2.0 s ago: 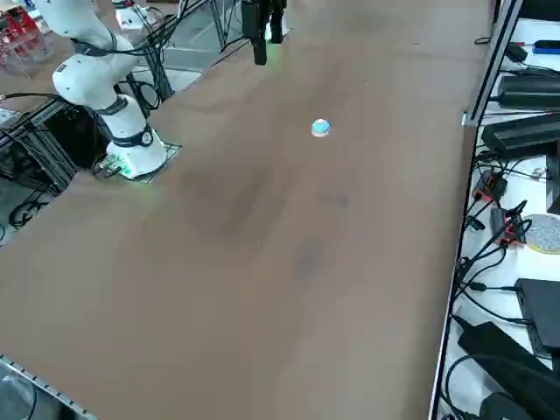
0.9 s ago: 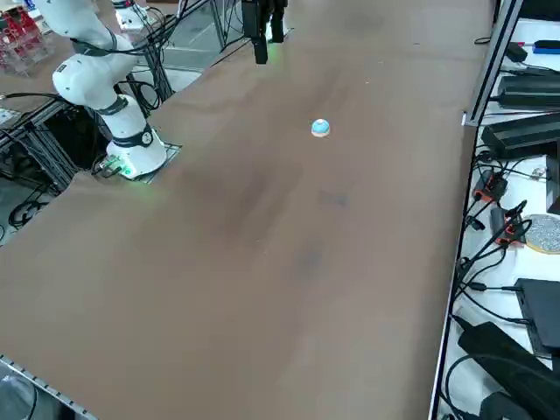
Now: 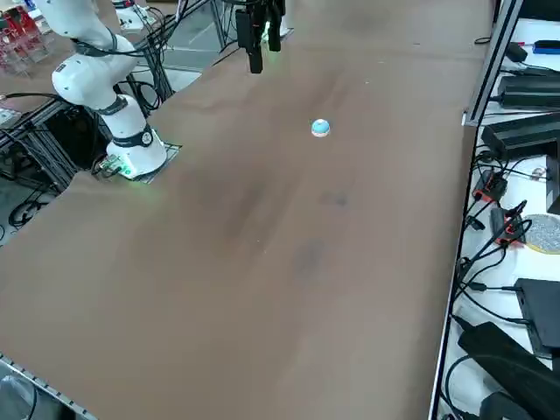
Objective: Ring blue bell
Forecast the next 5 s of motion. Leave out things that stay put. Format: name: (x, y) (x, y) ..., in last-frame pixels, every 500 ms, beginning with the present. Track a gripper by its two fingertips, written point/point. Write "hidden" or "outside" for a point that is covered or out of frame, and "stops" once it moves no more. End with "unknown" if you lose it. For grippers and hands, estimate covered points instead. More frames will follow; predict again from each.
black two-finger gripper: (256, 72)/(275, 50) (262, 74)/(277, 57) (269, 76)/(279, 64) (274, 77)/(282, 67) (279, 78)/(285, 71) (290, 82)/(295, 77) (308, 89)/(312, 84) (317, 98)/(321, 94) (318, 108)/(321, 104) (320, 115)/(323, 112) (320, 118)/(323, 115)

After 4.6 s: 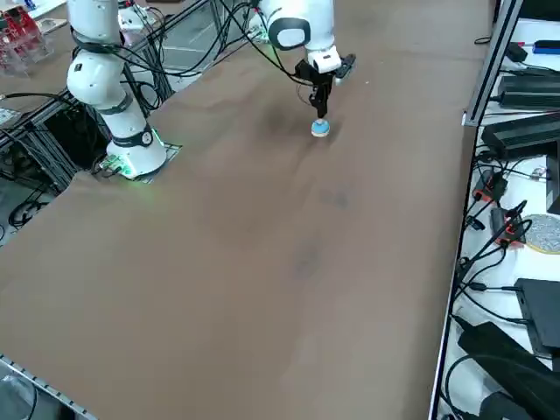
black two-finger gripper: (320, 117)/(323, 114) (320, 118)/(323, 115) (320, 120)/(322, 116) (319, 121)/(322, 117) (320, 122)/(322, 118) (320, 123)/(323, 120) (320, 124)/(323, 121) (321, 124)/(324, 121) (323, 109)/(327, 105) (326, 94)/(330, 90) (328, 79)/(333, 74)

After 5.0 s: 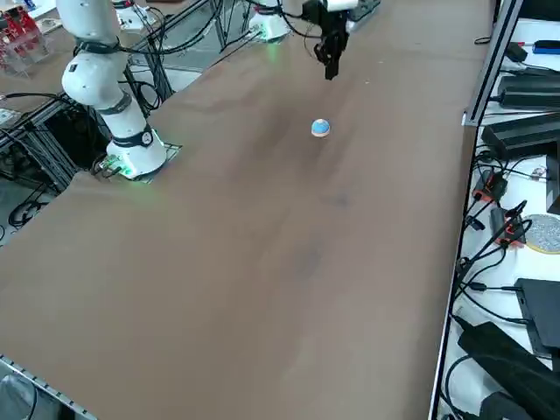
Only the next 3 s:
black two-finger gripper: (328, 79)/(333, 74) (314, 79)/(324, 70) (299, 78)/(313, 65) (283, 77)/(299, 61) (267, 75)/(285, 57) (254, 74)/(272, 53) (248, 72)/(267, 51)

